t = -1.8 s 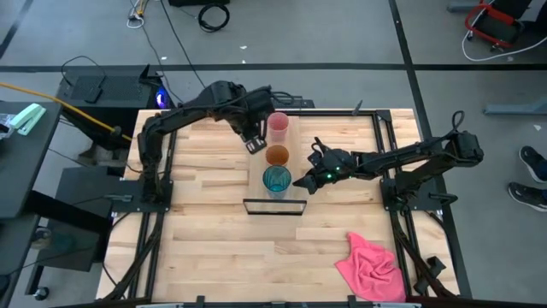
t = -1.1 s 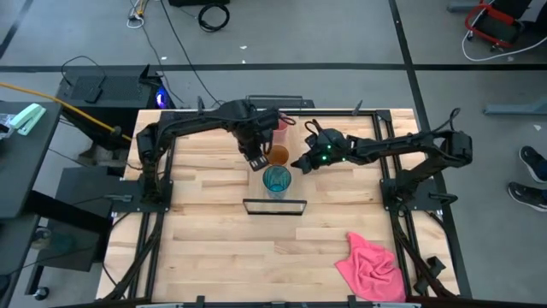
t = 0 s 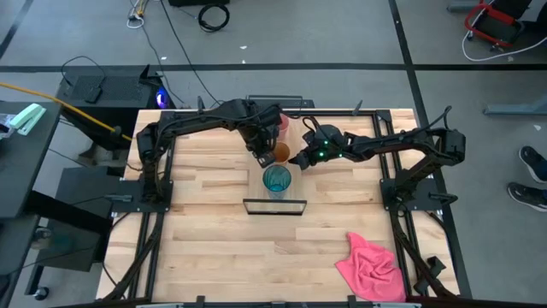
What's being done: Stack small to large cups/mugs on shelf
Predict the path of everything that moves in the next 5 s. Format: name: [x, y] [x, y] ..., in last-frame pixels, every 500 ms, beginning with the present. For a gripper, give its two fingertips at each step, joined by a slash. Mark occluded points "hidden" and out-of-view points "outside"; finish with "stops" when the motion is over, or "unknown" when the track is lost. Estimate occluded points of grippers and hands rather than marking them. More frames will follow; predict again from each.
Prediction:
robot's left gripper: [265, 157]/[265, 157] [263, 153]/[263, 154] [264, 160]/[265, 160] [268, 159]/[268, 159] [264, 159]/[265, 159] [262, 137]/[263, 137] [232, 97]/[232, 97] [205, 99]/[206, 100] [240, 111]/[240, 112] [267, 139]/[267, 140] [218, 134]/[218, 136]
robot's right gripper: [288, 161]/[288, 161] [289, 158]/[289, 158] [288, 164]/[288, 164] [287, 160]/[287, 160] [289, 164]/[289, 164] [306, 152]/[306, 152] [321, 143]/[321, 143] [334, 148]/[334, 148] [349, 154]/[349, 153] [363, 158]/[363, 158] [401, 144]/[400, 144]

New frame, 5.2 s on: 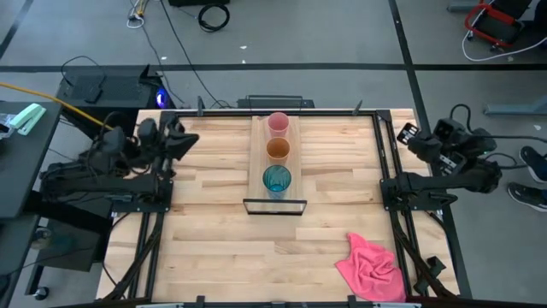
robot's left gripper: [200, 136]/[200, 137] [177, 141]/[176, 142] [176, 146]/[175, 148] [191, 151]/[191, 151] [205, 159]/[205, 160] [213, 168]/[213, 169] stops
robot's right gripper: [409, 141]/[408, 141] [418, 146]/[417, 146] [405, 148]/[405, 148] [394, 156]/[393, 156] [369, 165]/[369, 165] [345, 182]/[345, 182] stops

